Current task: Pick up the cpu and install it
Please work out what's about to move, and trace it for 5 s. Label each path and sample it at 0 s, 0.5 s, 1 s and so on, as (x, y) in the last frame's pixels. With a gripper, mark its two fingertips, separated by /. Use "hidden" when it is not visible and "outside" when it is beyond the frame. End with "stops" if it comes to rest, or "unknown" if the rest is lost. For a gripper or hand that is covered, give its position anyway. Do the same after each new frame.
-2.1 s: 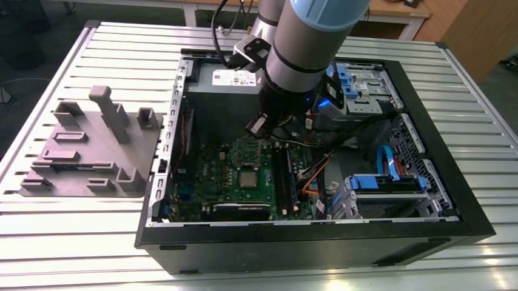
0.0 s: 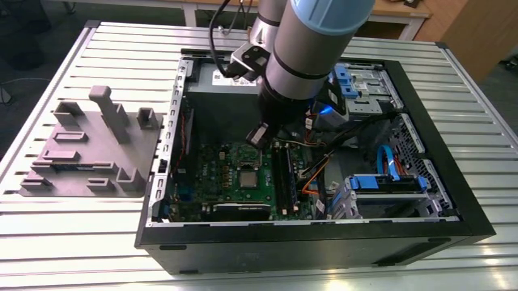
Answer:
metal CPU socket retention bracket: (248, 157) (248, 164) (248, 171) (248, 175) stops
gripper: (267, 146)/(267, 146) (266, 151)/(266, 151) (266, 155)/(266, 155) (266, 155)/(265, 155) (266, 155)/(265, 155) (266, 155)/(265, 155) (266, 155)/(266, 155) (270, 155)/(270, 155) (277, 153)/(277, 153) (278, 148)/(278, 148) (278, 146)/(278, 146)

